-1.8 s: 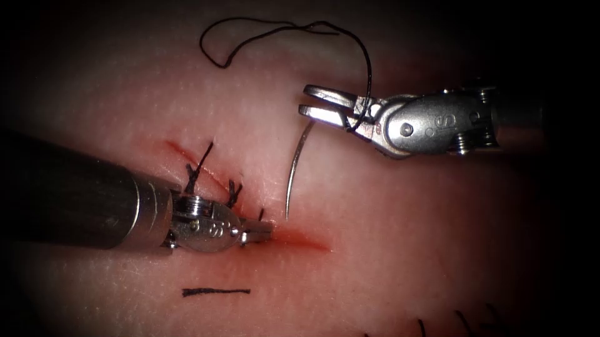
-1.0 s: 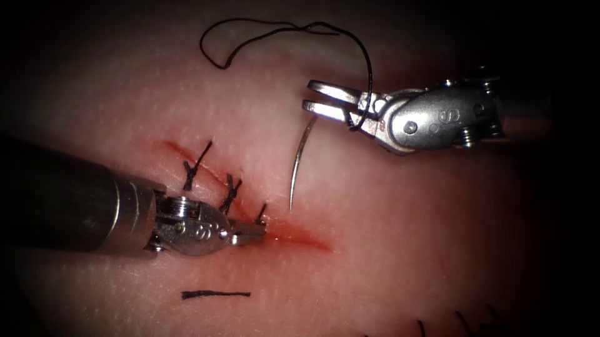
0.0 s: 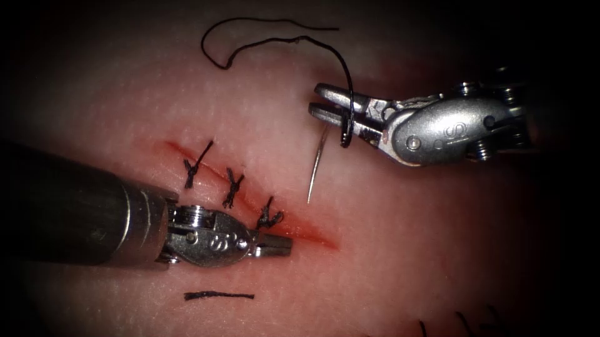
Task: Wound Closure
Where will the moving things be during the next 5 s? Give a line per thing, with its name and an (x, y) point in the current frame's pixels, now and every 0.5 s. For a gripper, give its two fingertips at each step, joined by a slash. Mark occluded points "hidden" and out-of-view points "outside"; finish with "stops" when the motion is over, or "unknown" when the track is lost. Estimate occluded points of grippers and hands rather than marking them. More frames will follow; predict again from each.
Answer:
curved suture needle: (324, 142) (327, 157) (321, 168) (311, 179) (286, 222) (288, 220) (298, 206) (308, 191) (320, 168) (317, 169) (314, 174)
black suture thread: (279, 54) (277, 58) (272, 63) (266, 71) (258, 90) (259, 89) (263, 83) (267, 77) (273, 64) (277, 58) (279, 55)
left gripper: (292, 242)/(290, 253) (299, 256)/(297, 268) (302, 264)/(300, 276) (300, 269)/(299, 280) (294, 270)/(293, 282) (292, 270)/(291, 281) (291, 269)/(290, 281) (290, 269)/(289, 280) (293, 269)/(292, 279) (290, 270)/(289, 281) (287, 272)/(286, 283)
right gripper: (316, 88)/(309, 109) (315, 97)/(309, 118) (305, 113)/(299, 132) (295, 130)/(289, 147) (277, 173)/(271, 187) (280, 172)/(273, 187) (288, 159)/(280, 174) (296, 146)/(287, 162) (308, 117)/(299, 135) (308, 115)/(296, 132) (307, 117)/(293, 133)

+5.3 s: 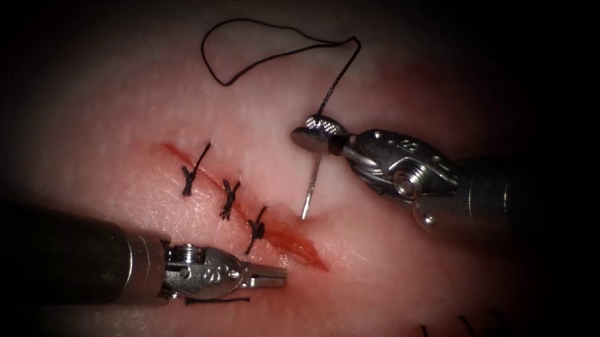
curved suture needle: (312, 181) (308, 195) (295, 234) (286, 246) (281, 246) (288, 235) (294, 227) (295, 226) (297, 227) stops
black suture thread: (279, 56) (280, 60) (280, 74) (277, 79) (275, 78) (278, 74) (280, 73) (281, 74) (281, 76) stops
left gripper: (286, 272)/(285, 284) (285, 272)/(284, 284) (284, 271)/(283, 282) (284, 270)/(283, 282) (284, 269)/(283, 280) (282, 267)/(280, 278) (280, 266)/(277, 277) (280, 257)/(274, 281) (282, 244)/(271, 289) (291, 249)/(276, 294) (288, 275)/(283, 296)
right gripper: (307, 121)/(292, 135) (306, 130)/(291, 142) (282, 189)/(276, 195) (274, 204)/(270, 209) (276, 198)/(264, 212) (295, 183)/(280, 213) (322, 172)/(309, 207) (335, 168)/(320, 205) (336, 169)/(321, 207) stops

